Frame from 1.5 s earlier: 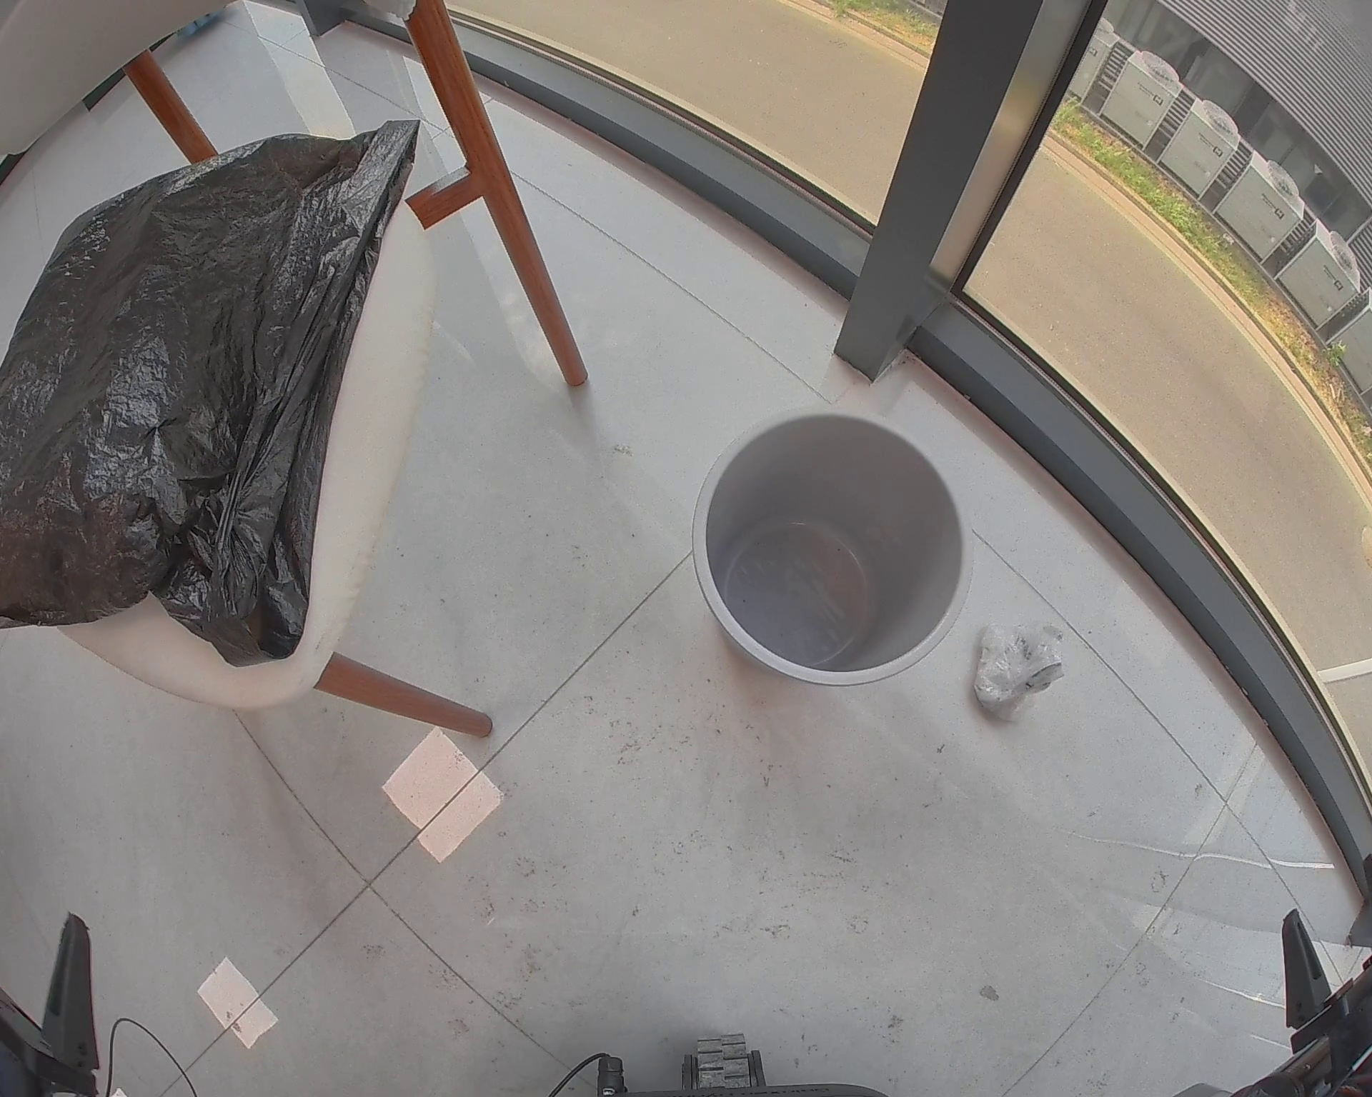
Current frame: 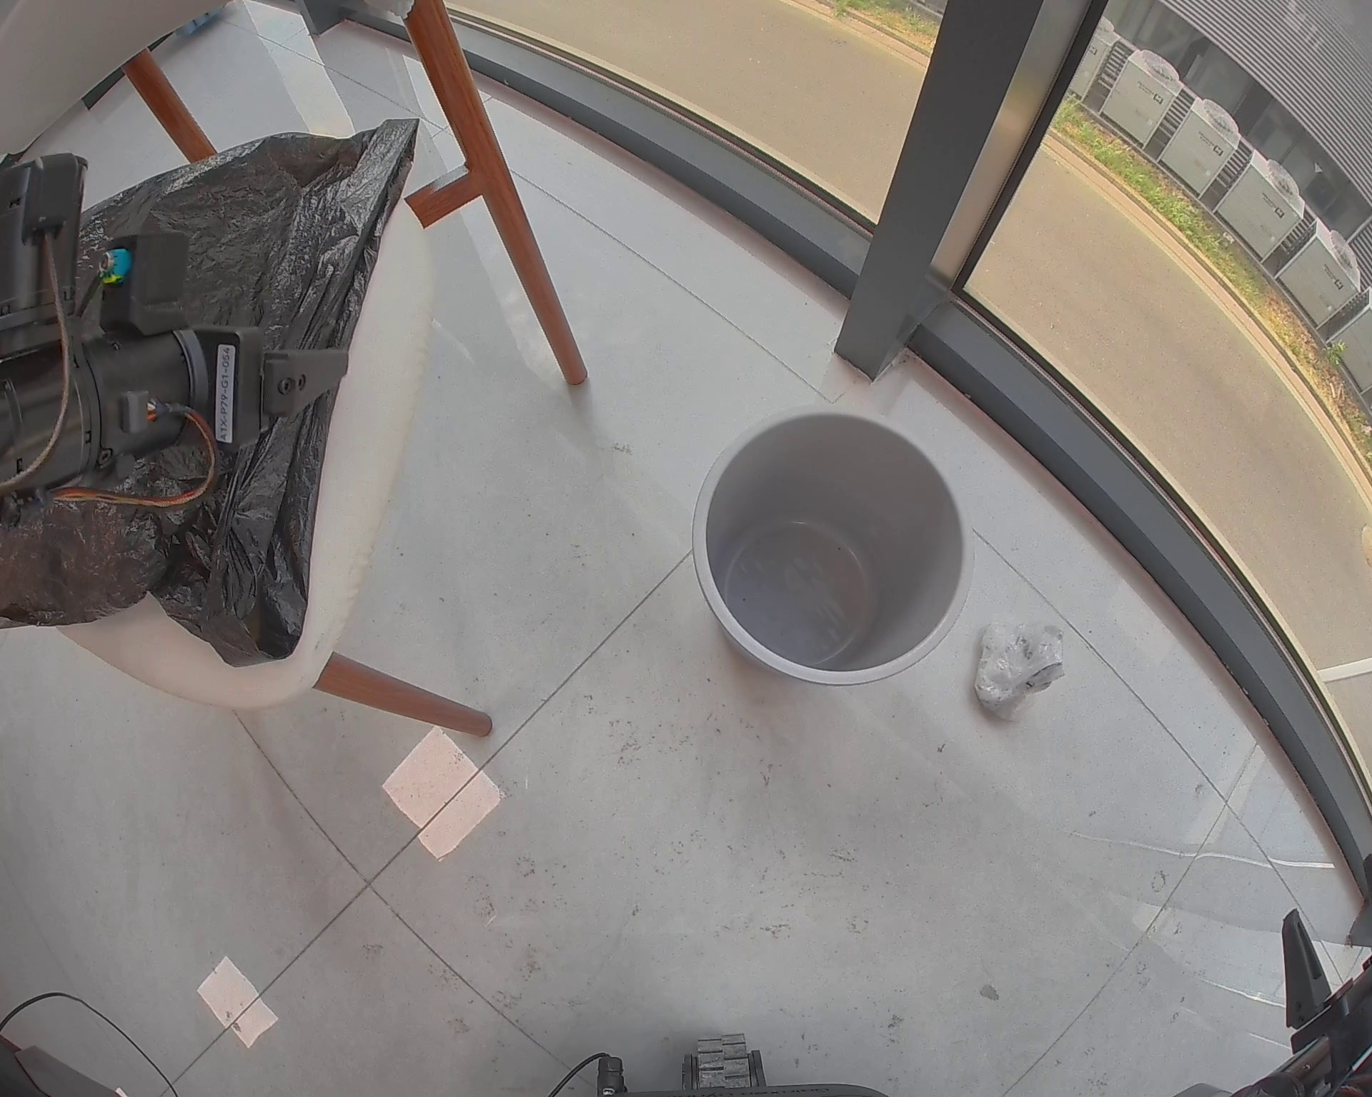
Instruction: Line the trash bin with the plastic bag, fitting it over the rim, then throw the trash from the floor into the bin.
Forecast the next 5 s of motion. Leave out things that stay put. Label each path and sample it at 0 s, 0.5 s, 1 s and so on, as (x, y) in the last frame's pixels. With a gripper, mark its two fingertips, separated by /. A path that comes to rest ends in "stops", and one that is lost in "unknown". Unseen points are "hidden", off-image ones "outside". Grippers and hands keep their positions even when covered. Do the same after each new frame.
black plastic bag: (197, 375) (197, 375) (180, 387) (172, 399) (176, 407) (180, 415) (245, 427) (318, 445) (323, 448) (334, 473) (345, 508)
robot's left gripper: (219, 357)/(342, 367) (257, 383)/(380, 396) (290, 411)/(298, 412) (174, 402)/(180, 400) (110, 345)/(113, 340) outside outside outside outside outside outside

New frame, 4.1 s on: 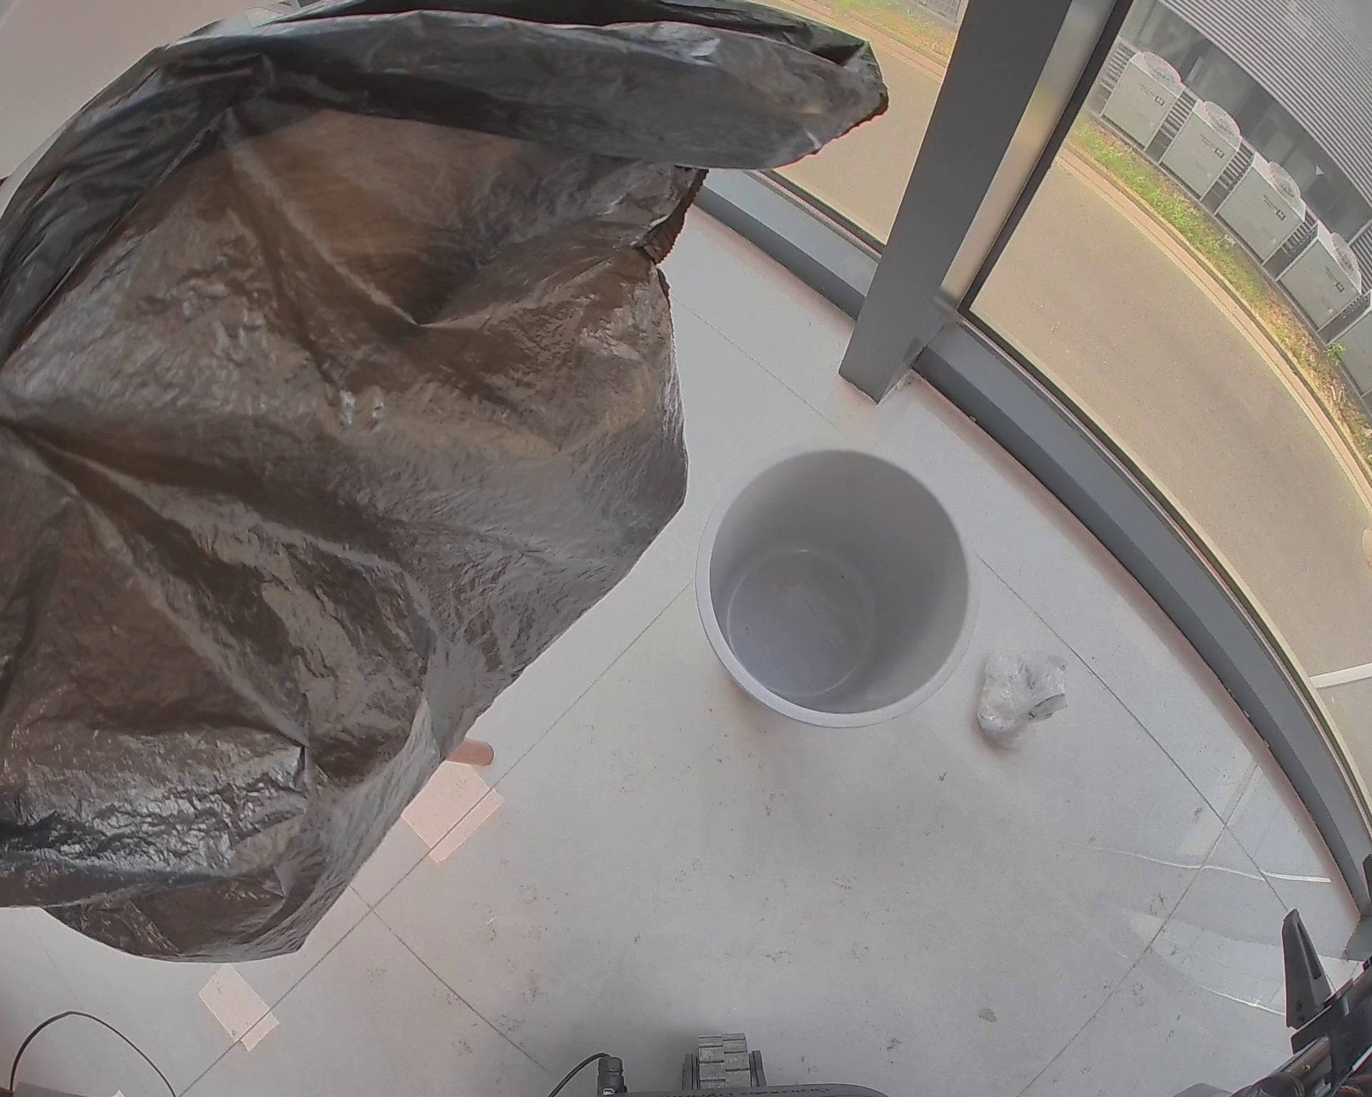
black plastic bag: (326, 446) (337, 480) (347, 515) (391, 553) (444, 534) (523, 489) (605, 524) (639, 542) (656, 539) (668, 544) (686, 529)
robot's left gripper: outside outside outside (134, 463)/(115, 447) (373, 372)/(365, 358) (536, 221)/(531, 209) (695, 289)/(690, 275) (683, 342)/(679, 333) (613, 296)/(617, 291) (665, 303)/(674, 301) (679, 281)/(688, 280)

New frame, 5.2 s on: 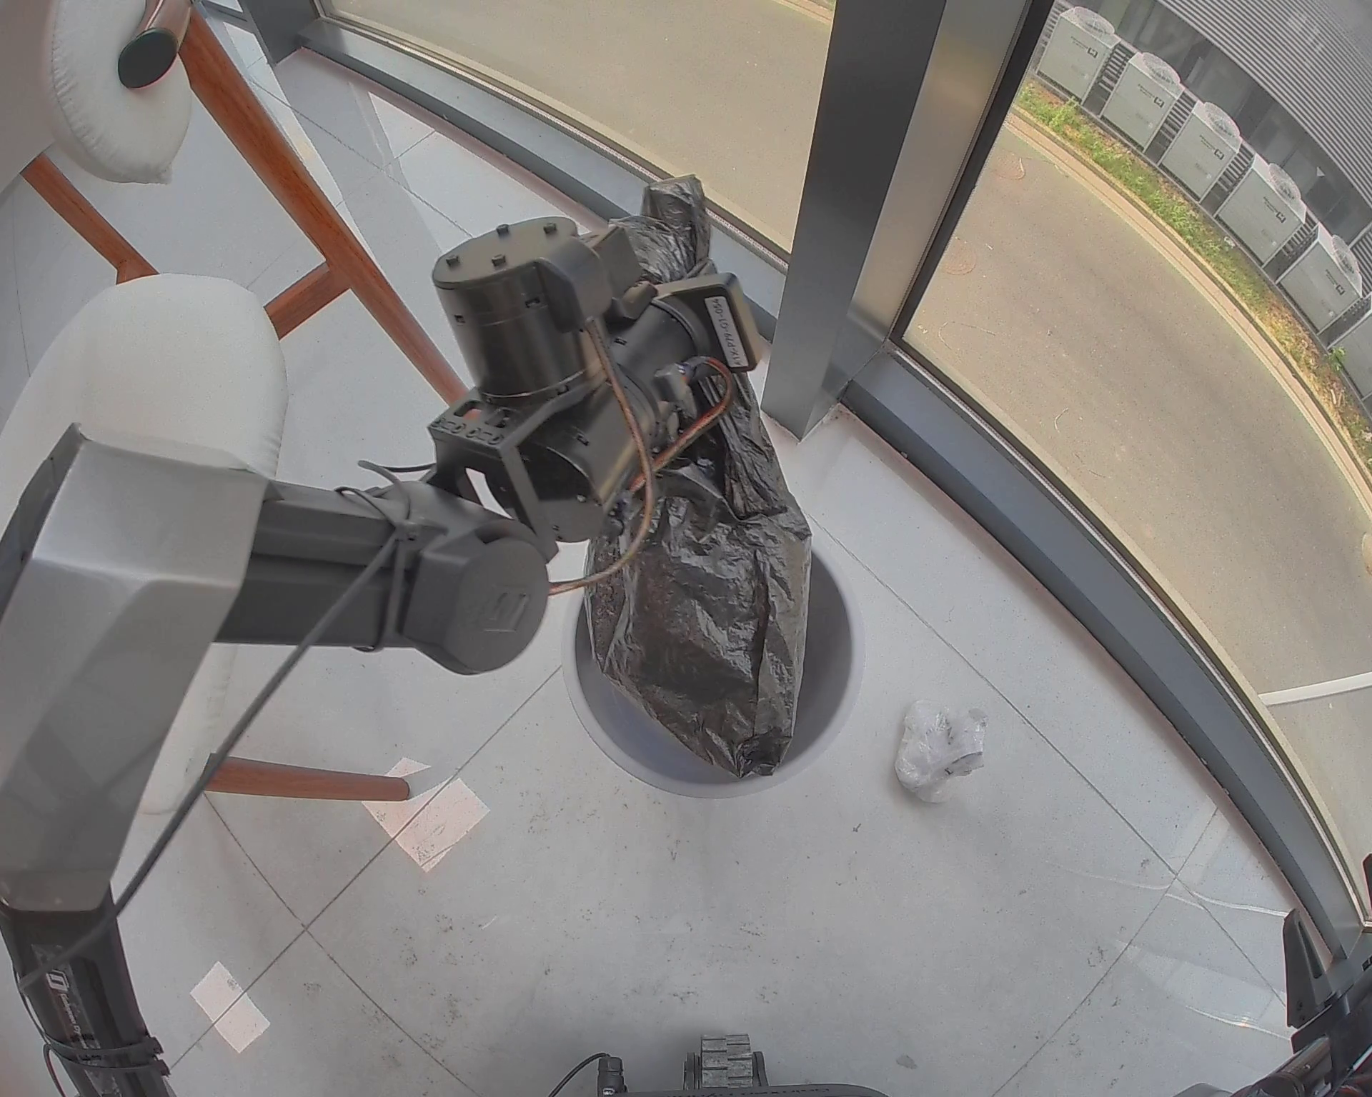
black plastic bag: (697, 519) (714, 574) (716, 600) (716, 596) (726, 604) (731, 602) (732, 590) (733, 579) (730, 582) (725, 595) (745, 605)
robot's left gripper: (705, 276)/(714, 274) (761, 377)/(770, 378) (763, 442)/(771, 443) (771, 430)/(780, 431) (812, 456)/(821, 455) (826, 430)/(835, 427) (821, 440)/(831, 438) (818, 438)/(827, 435) (813, 433)/(822, 431) (803, 484)/(812, 484) (819, 638)/(827, 641)
robot's right gripper: (1294, 914)/(1366, 866) (1294, 913)/(1366, 865) (1294, 914)/(1366, 865) outside (1134, 859)/(1173, 801) (855, 908)/(858, 906) (713, 818)/(717, 817) (673, 591)/(678, 591) (714, 652)/(718, 650) (788, 712)/(792, 710) (1009, 722)/(1011, 720)

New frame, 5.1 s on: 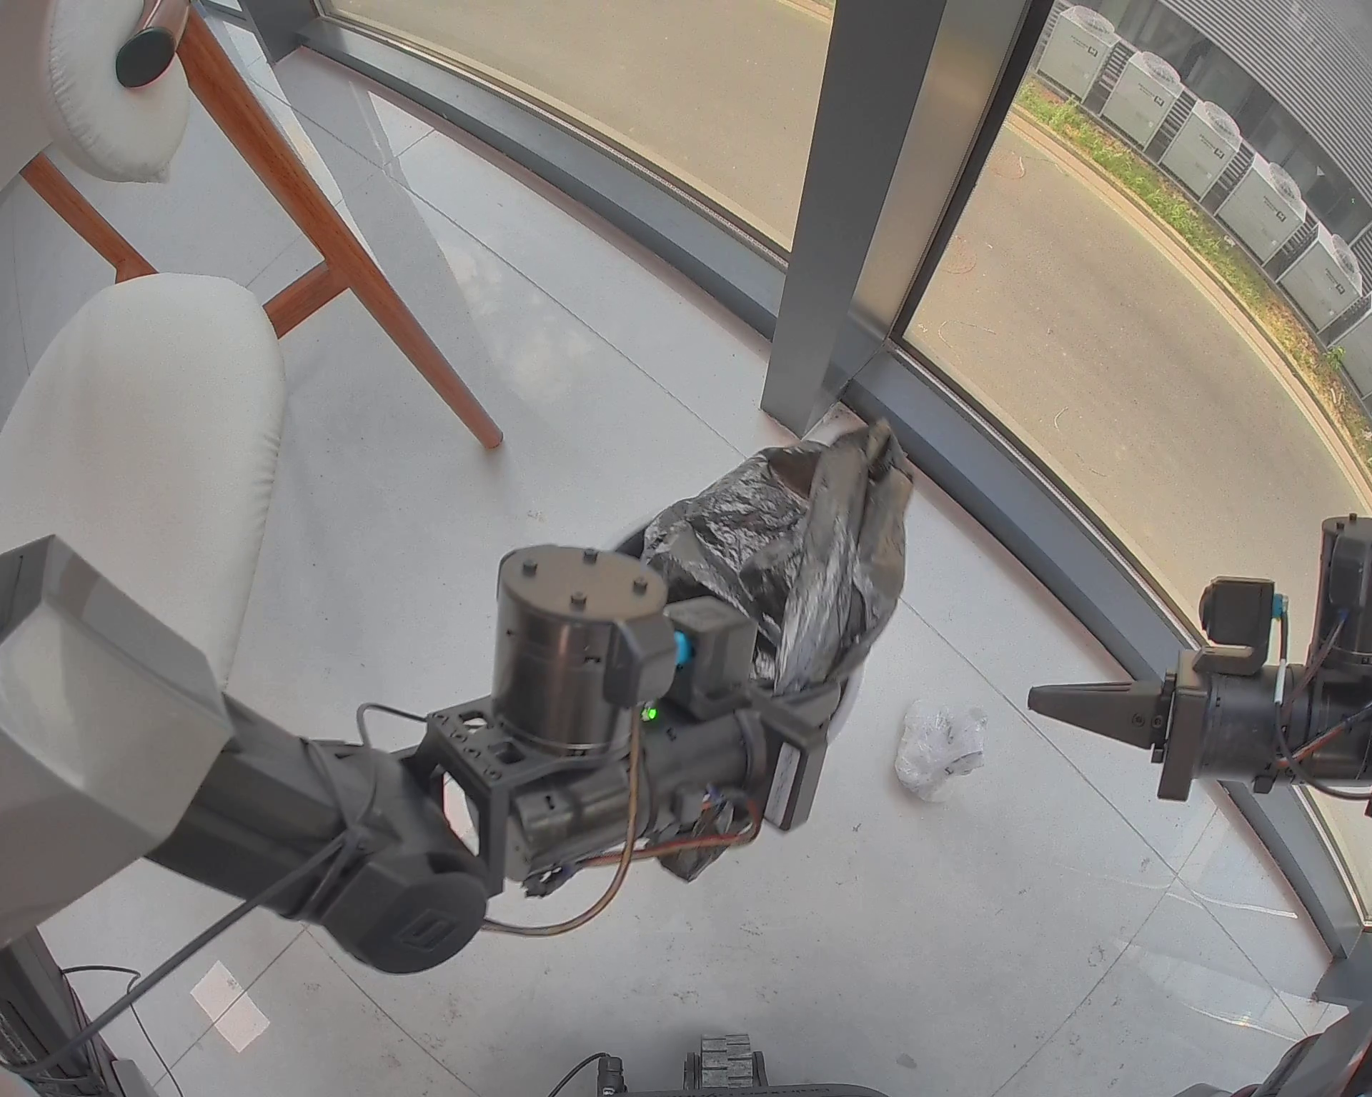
black plastic bag: (750, 606) (686, 675) (664, 661) (661, 657) (656, 656) (647, 653) (656, 646) (699, 624) (746, 645) (750, 656) (740, 661)
robot's left gripper: (824, 690)/(832, 694) (645, 822)/(650, 829) (613, 787)/(619, 794) (610, 782)/(616, 789) (614, 774)/(620, 781) (611, 769)/(617, 776) (613, 754)/(620, 761) (632, 703)/(639, 709) (677, 745)/(705, 770) (630, 676)/(740, 755) (676, 704)/(690, 714)
robot's right gripper: (1032, 705)/(1034, 704) (978, 710)/(981, 708) (820, 726)/(912, 762) (760, 676)/(857, 720) (747, 624)/(837, 683) (710, 592)/(795, 655) (757, 591)/(761, 594) (846, 606)/(851, 606) (912, 624)/(916, 624) (906, 644)/(910, 643) (909, 650)/(913, 650)

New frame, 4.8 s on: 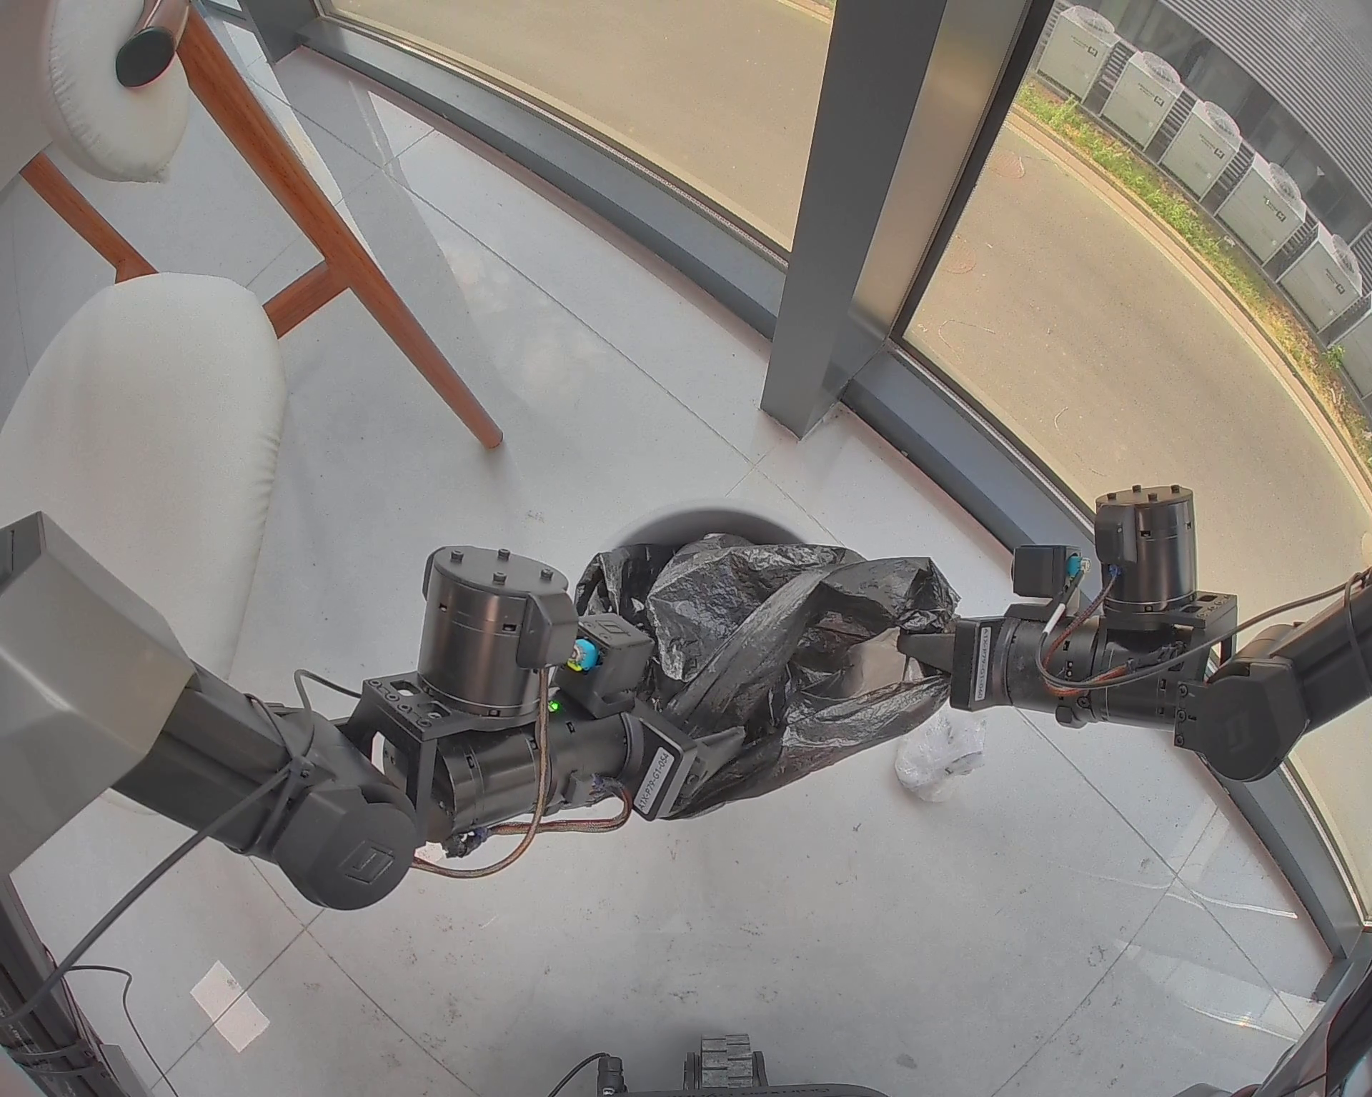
black plastic bag: (748, 658) (729, 666) (703, 649) (714, 632) (717, 626) (714, 626) (707, 625) (707, 649) (705, 661) stops
robot's left gripper: (646, 675)/(734, 737) (617, 602)/(623, 605) (583, 508)/(589, 509) (607, 514)/(613, 514) (606, 518)/(612, 519) (606, 520)/(613, 521) (602, 522)/(608, 522) (526, 567)/(532, 568) (526, 620)/(531, 622) (534, 632)/(539, 634) (535, 633)/(541, 634)
robot's right gripper: (902, 648)/(906, 648) (920, 641)/(924, 640) (912, 670)/(915, 669) (855, 736)/(941, 731) (762, 783)/(864, 801) (692, 720)/(794, 754) (749, 700)/(753, 701) (866, 741)/(870, 741) (854, 713)/(874, 713) (849, 710)/(942, 708) (800, 683)/(879, 681)

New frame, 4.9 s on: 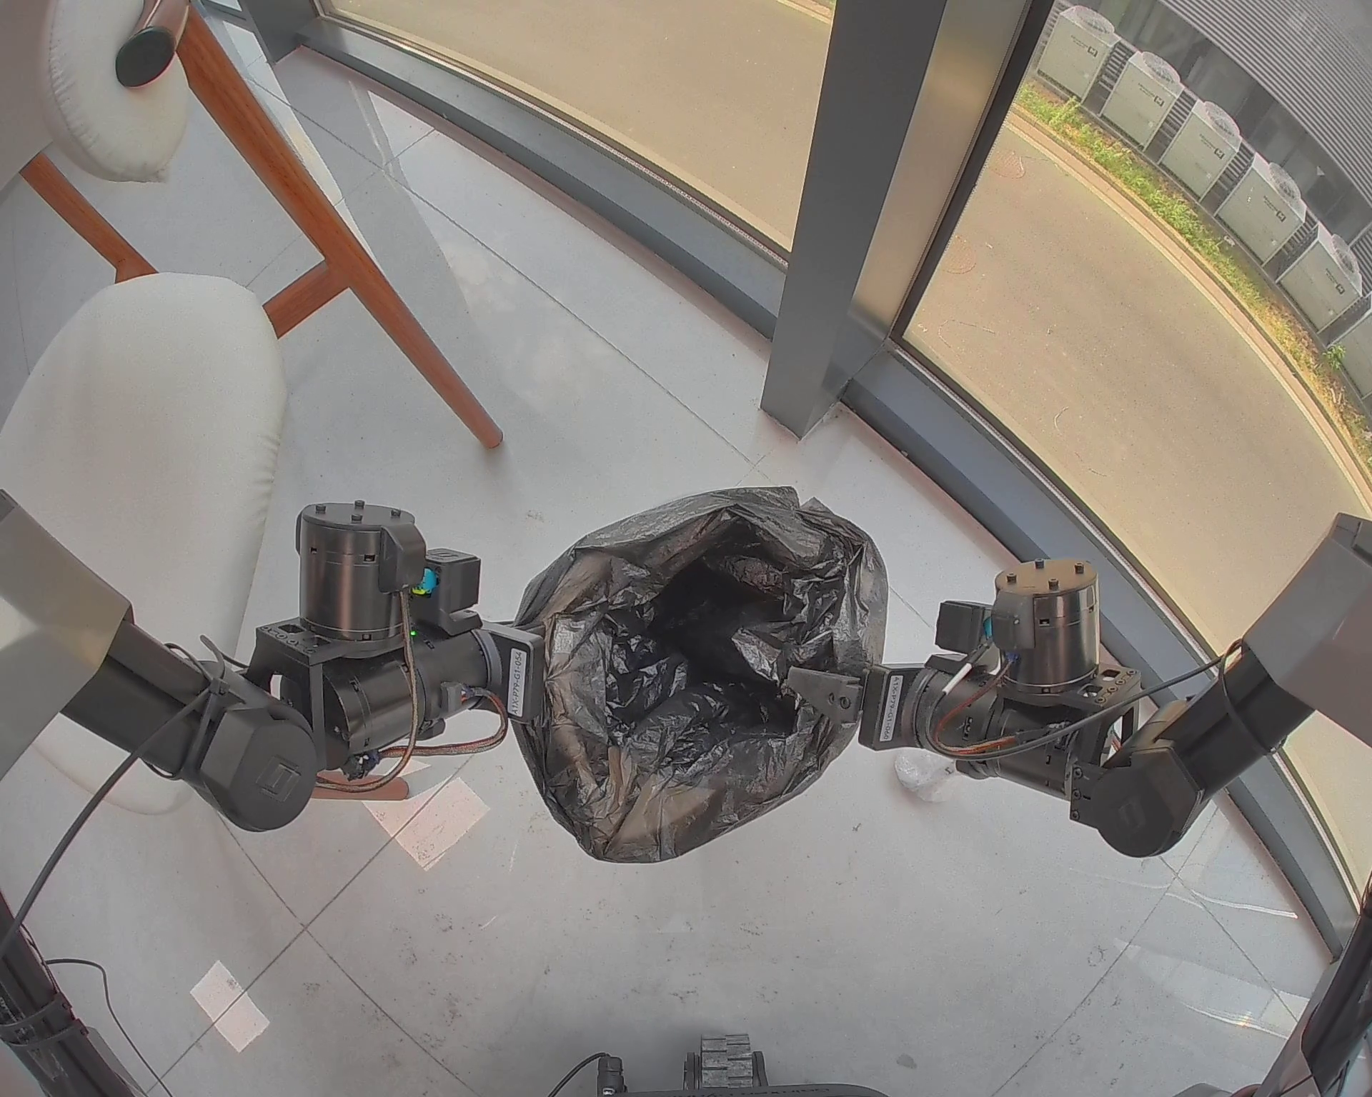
black plastic bag: (699, 664) (699, 662) (719, 658) (719, 649) (716, 649) (716, 649) (716, 641) (715, 599) (714, 557) (710, 542) (656, 551)
robot's left gripper: (535, 633)/(541, 634) (533, 636)/(538, 637) (545, 611)/(551, 613) (557, 615)/(562, 617) (482, 502)/(589, 517) (500, 478)/(624, 499) (476, 554)/(624, 596) (358, 582)/(484, 646) (303, 514)/(419, 560) (287, 467)/(394, 503) (281, 462)/(387, 496)
robot's right gripper: (794, 680)/(890, 679) (858, 670)/(863, 670) (915, 682)/(921, 681) (872, 699)/(965, 692) (890, 692)/(982, 685) (930, 709)/(1021, 704) (1043, 790)/(1125, 779) (999, 784)/(1082, 770) (959, 721)/(1044, 706) (924, 621)/(1009, 610) (925, 626)/(1007, 618)

